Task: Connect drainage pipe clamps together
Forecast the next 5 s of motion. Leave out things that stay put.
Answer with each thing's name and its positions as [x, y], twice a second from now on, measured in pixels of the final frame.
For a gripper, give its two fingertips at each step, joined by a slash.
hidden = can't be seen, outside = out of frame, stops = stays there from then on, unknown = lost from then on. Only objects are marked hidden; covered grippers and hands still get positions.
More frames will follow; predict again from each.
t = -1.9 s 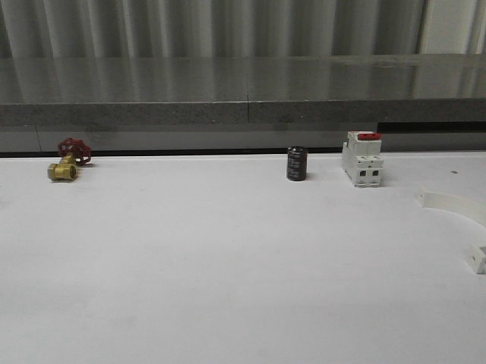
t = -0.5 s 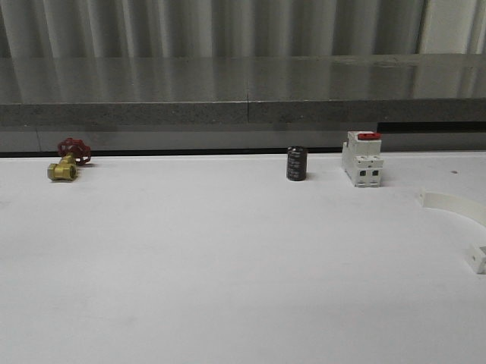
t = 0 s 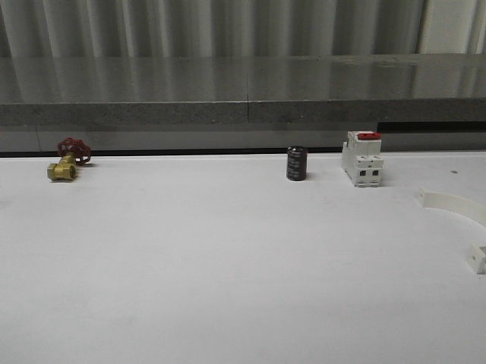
white half-ring pipe clamp: hidden hidden hidden hidden [21, 172] [94, 197] [144, 218] [144, 222] stops
robot's left gripper: outside outside outside outside outside [87, 189]/[101, 189] [106, 219]/[139, 218] [88, 120]/[92, 120] outside outside outside

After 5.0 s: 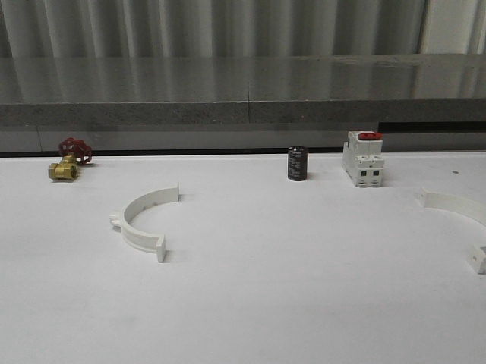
white half-ring pipe clamp: [471, 228] [471, 228] [471, 228] [475, 227] [468, 211] [414, 174] [318, 185] [238, 211] [206, 221] [199, 221] [198, 221]
robot's right gripper: outside outside outside outside outside [444, 170]/[464, 173] [336, 170]/[354, 172] [247, 201]/[264, 202] [225, 215]/[240, 216] [215, 213]/[232, 214] [208, 188]/[233, 188]

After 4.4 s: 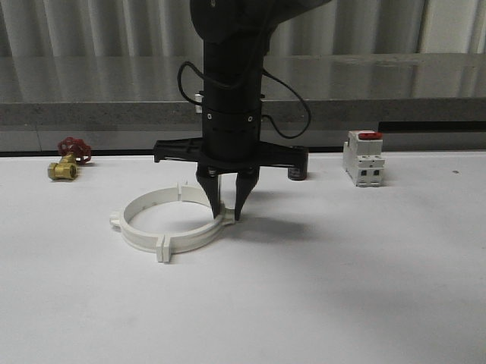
robot's right gripper: [219, 215]/[235, 216] [209, 203]/[233, 205] [243, 150]/[243, 150] [357, 109]/[357, 109] outside outside outside outside outside stops

